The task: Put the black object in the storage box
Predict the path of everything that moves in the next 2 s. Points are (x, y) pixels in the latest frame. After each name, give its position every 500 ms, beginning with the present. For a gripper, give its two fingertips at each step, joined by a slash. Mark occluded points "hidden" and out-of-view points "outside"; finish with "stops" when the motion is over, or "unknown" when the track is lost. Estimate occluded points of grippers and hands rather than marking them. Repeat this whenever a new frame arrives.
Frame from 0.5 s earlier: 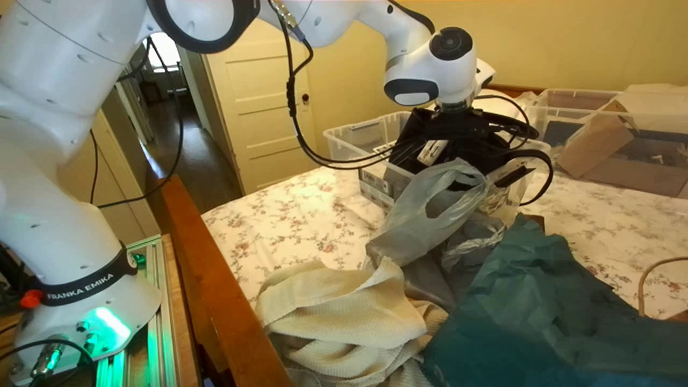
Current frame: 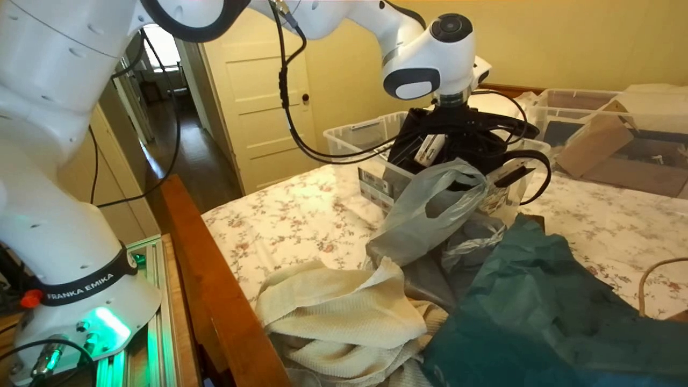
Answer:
gripper: (451, 134)/(451, 134) (446, 141)/(446, 141) (448, 129)/(446, 129) (455, 120)/(435, 117) (450, 114)/(419, 106)

